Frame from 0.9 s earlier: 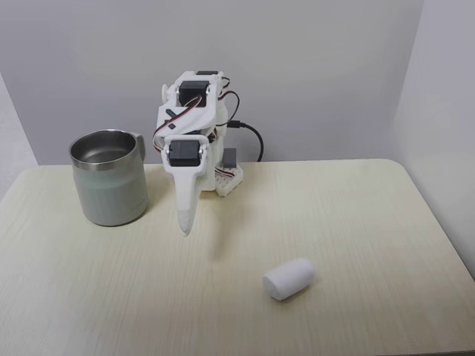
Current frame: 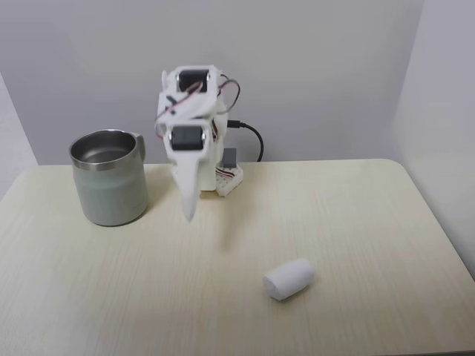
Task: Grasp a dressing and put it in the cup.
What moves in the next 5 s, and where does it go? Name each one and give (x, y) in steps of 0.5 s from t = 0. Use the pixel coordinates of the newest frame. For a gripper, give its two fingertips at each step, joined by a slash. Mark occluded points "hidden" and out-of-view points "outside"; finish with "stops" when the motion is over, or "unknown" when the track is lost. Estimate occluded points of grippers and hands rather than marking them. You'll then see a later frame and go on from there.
white gauze roll: (289, 279) (289, 279) (289, 279) (289, 279) (286, 274) (277, 245) (219, 193) (119, 140) (96, 122) (94, 128) hidden
white robot gripper: (189, 221)/(189, 212) (225, 187)/(217, 179) (274, 213)/(254, 201) (303, 272)/(276, 254) (298, 287)/(279, 272) (285, 255)/(272, 243) (222, 200)/(219, 189) (111, 147)/(124, 138) (85, 130)/(101, 123) (79, 135)/(98, 129) (66, 130)/(95, 131)

